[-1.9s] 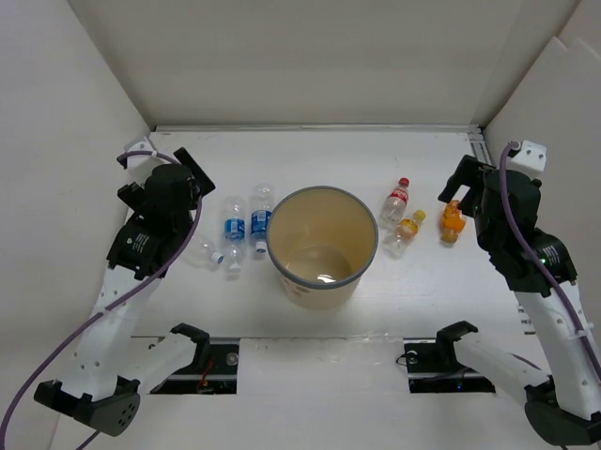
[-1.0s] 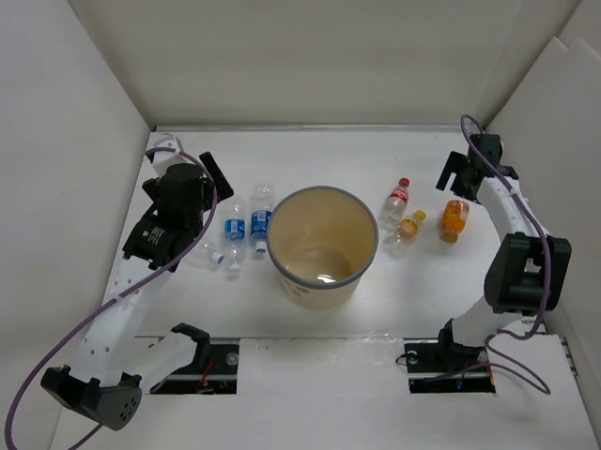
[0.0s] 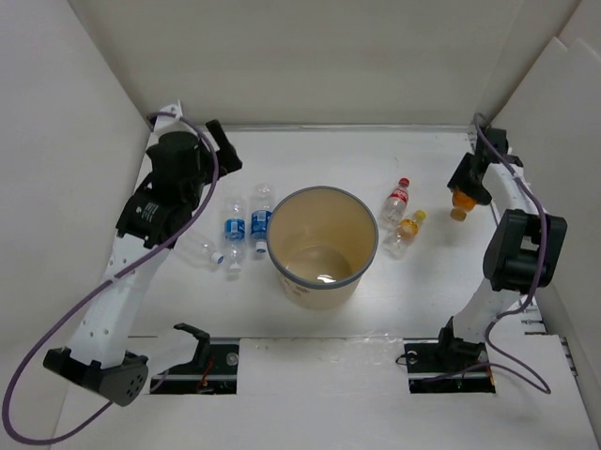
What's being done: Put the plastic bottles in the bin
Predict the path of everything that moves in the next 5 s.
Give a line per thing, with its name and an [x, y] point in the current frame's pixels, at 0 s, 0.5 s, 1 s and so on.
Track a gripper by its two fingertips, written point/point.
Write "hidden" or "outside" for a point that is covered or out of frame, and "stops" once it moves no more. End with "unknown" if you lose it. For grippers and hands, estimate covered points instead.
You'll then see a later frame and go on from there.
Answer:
orange bottle: [464, 197] [397, 95] [331, 107] [311, 113] [298, 160] [305, 199] [313, 254] [338, 268] stops
red-capped cola bottle: [395, 203] [395, 203] [395, 203] [395, 203] [395, 203] [395, 203] [395, 203] [394, 201] [394, 176] [400, 86] [354, 95]
robot's left gripper: [195, 163]/[233, 148] [296, 97]/[325, 106] [323, 118]/[340, 137] [320, 122]/[331, 130] [303, 173]/[314, 182] [319, 204]/[326, 216] [316, 196]/[329, 216] [280, 114]/[314, 117] [288, 120]/[324, 122] [336, 109]/[359, 126] [344, 114]/[363, 133]
robot's right gripper: [455, 191]/[476, 202] [382, 83]/[398, 88] [313, 99]/[323, 99] [290, 104]/[299, 104] [338, 130]/[352, 129] [392, 156]/[418, 163] [397, 174]/[426, 183] [381, 197]/[406, 206] [382, 173]/[400, 180] [383, 78]/[395, 78] [335, 95]/[339, 89]

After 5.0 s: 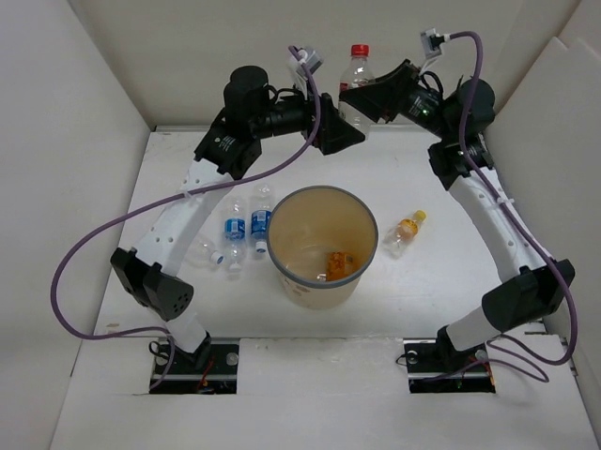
red-capped cola bottle: [356, 93] [333, 115] [319, 183] [315, 230] [313, 259] [312, 259] [307, 257] stops
yellow-capped bottle: [404, 233] [404, 233] [404, 234] [403, 234] [405, 231] [413, 198] [414, 109] [366, 110] [353, 139] [341, 218] [323, 268]
robot's left gripper: [345, 116]/[364, 134] [339, 122]/[349, 130] [324, 191]/[332, 199] [323, 193]/[340, 208] [307, 166]/[333, 180] [314, 139]/[344, 148] [356, 123]/[378, 138] [366, 110]/[377, 128] [369, 126]/[374, 136] [352, 200]/[365, 220] [295, 150]/[327, 155]
robot's right gripper: [341, 93]/[345, 88] [324, 108]/[327, 99] [402, 138]/[429, 150] [406, 213]/[434, 231] [398, 219]/[420, 235] [409, 198]/[423, 210] [410, 85]/[424, 90] [355, 94]/[363, 90] [339, 96]/[349, 87] [403, 112]/[423, 106] [404, 123]/[426, 118]

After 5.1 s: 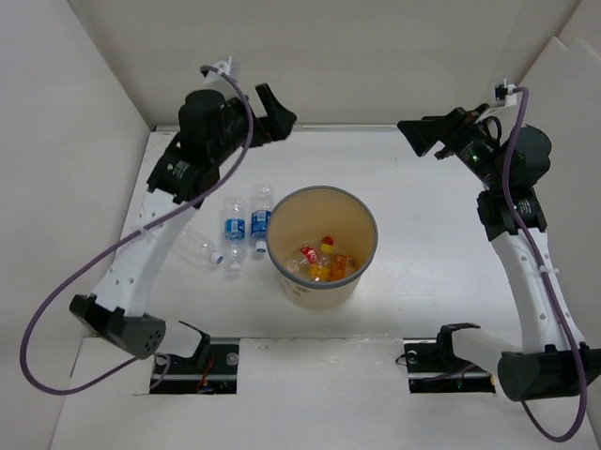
dark-blue-label water bottle: [261, 218] [261, 218] [261, 218] [260, 220] [274, 178] [283, 136] [290, 103] [287, 116] [318, 159] [301, 255] [299, 258]
light-blue-label water bottle: [234, 235] [234, 235] [234, 235] [234, 235] [234, 235] [234, 235] [234, 235] [234, 235] [234, 235] [234, 235] [239, 204]
robot's left gripper: [261, 123]/[295, 116] [250, 172]/[280, 162] [253, 189]/[282, 182] [260, 198]/[278, 194] [270, 176]/[287, 172] [273, 108]/[289, 103] [286, 52]/[301, 53] [287, 73]/[298, 73] [225, 90]/[257, 77] [225, 184]/[256, 169] [227, 211]/[256, 196]
robot's right gripper: [400, 122]/[422, 118] [382, 128]/[404, 125] [369, 142]/[391, 139] [366, 146]/[388, 143] [366, 142]/[388, 139] [341, 121]/[361, 115] [290, 141]/[305, 125] [274, 141]/[281, 131] [301, 185]/[311, 172] [321, 207]/[347, 189] [346, 198]/[373, 180]

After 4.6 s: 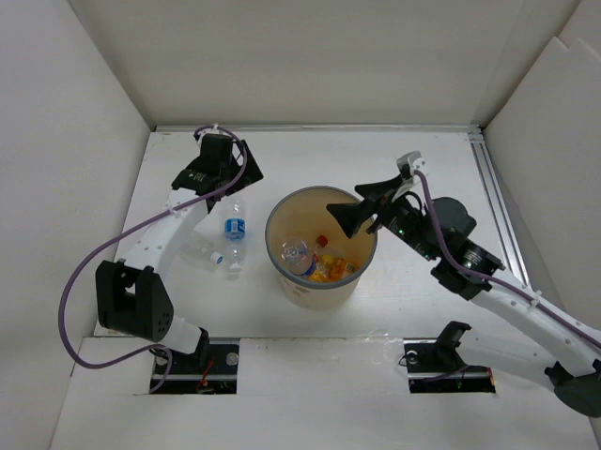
dark-blue-label water bottle: [299, 258] [299, 258] [299, 259] [300, 260] [302, 261] [305, 262] [329, 262] [327, 262] stops
light-blue-label water bottle: [234, 235] [240, 197] [246, 159] [249, 111] [259, 131] [270, 152] [322, 186] [305, 238] stops
clear unlabelled bottle: [193, 244] [192, 242] [192, 241] [192, 240] [192, 240] [192, 240] [192, 240] [192, 240] [197, 239] [217, 225] [257, 221]
robot's left gripper: [227, 189]/[257, 174] [227, 214]/[255, 199] [243, 208]/[251, 203] [238, 82]/[252, 74] [245, 74]/[258, 69] [230, 102]/[260, 89] [188, 201]/[217, 176] [177, 236]/[199, 205] [168, 257]/[183, 227] [178, 238]/[193, 209] [200, 199]/[217, 173]
robot's right gripper: [328, 204]/[354, 186] [346, 198]/[373, 181] [348, 201]/[375, 182] [300, 160]/[328, 138] [239, 142]/[259, 118] [250, 159]/[261, 147] [303, 196]/[329, 174] [333, 195]/[362, 172] [353, 209]/[377, 177] [346, 214]/[369, 182] [343, 213]/[367, 182]

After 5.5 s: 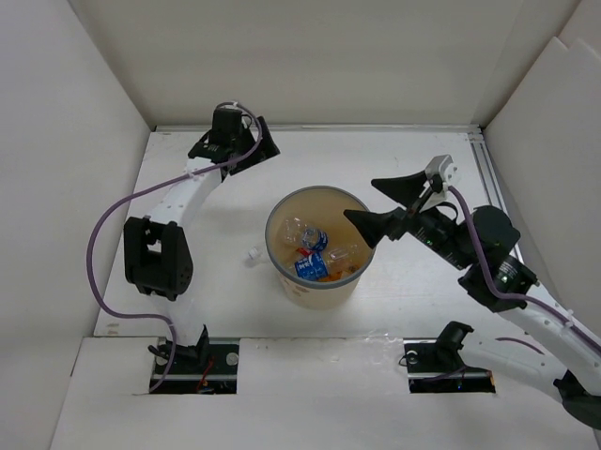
light-blue-label water bottle: [306, 236] [306, 236] [306, 236] [306, 236] [306, 236] [306, 236] [306, 236] [306, 236] [314, 230] [319, 229] [319, 229]
clear unlabelled bottle: [277, 244] [281, 247] [271, 237] [260, 225] [250, 198] [249, 112] [267, 133] [328, 178] [335, 245] [342, 258] [342, 259]
robot's left gripper: [249, 165]/[277, 152] [254, 184]/[283, 177] [265, 210]/[295, 208] [263, 217]/[271, 215] [239, 173]/[251, 167] [239, 67]/[251, 63] [257, 91]/[272, 88] [205, 108]/[237, 102] [204, 156]/[238, 148] [161, 194]/[199, 179] [144, 234]/[179, 214]
robot's right gripper: [345, 209]/[370, 180] [350, 212]/[376, 184] [355, 219]/[380, 188] [358, 221]/[382, 190] [352, 186]/[379, 156] [269, 139]/[291, 112] [248, 124]/[251, 119] [315, 173]/[326, 161] [327, 199]/[354, 180] [408, 185]/[445, 176] [457, 224]/[495, 220]

